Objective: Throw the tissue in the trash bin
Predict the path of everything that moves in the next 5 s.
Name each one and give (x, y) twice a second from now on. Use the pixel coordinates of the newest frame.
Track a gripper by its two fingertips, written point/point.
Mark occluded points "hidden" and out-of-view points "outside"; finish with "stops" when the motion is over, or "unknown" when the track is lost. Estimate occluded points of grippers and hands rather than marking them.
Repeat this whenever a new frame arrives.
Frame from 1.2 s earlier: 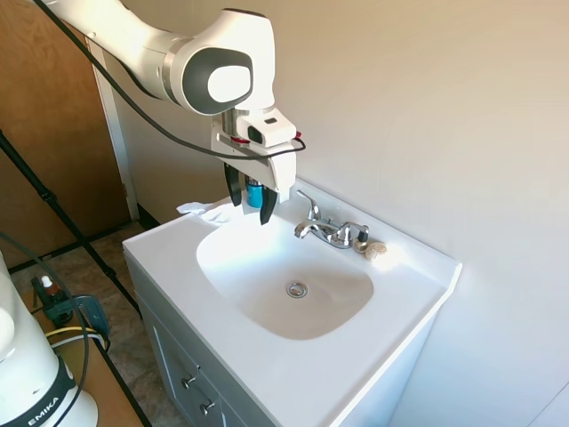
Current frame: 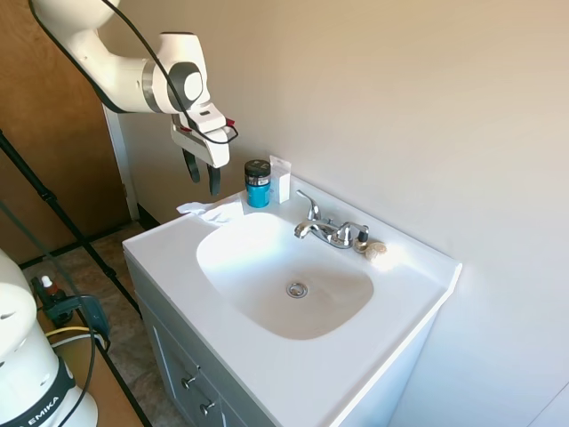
white tissue: (213, 210) (213, 210) (213, 210) (214, 210) (215, 211) (216, 208) (209, 201) (186, 193) (172, 192) (171, 197) hidden
gripper: (215, 193)/(198, 181) (226, 205)/(211, 193) (229, 209)/(216, 197) (231, 212)/(218, 200) (228, 213)/(219, 205) (227, 211)/(224, 208) (219, 195)/(219, 195) (189, 178)/(189, 178) (173, 189)/(173, 189) (175, 194)/(174, 194) (176, 193)/(169, 189)

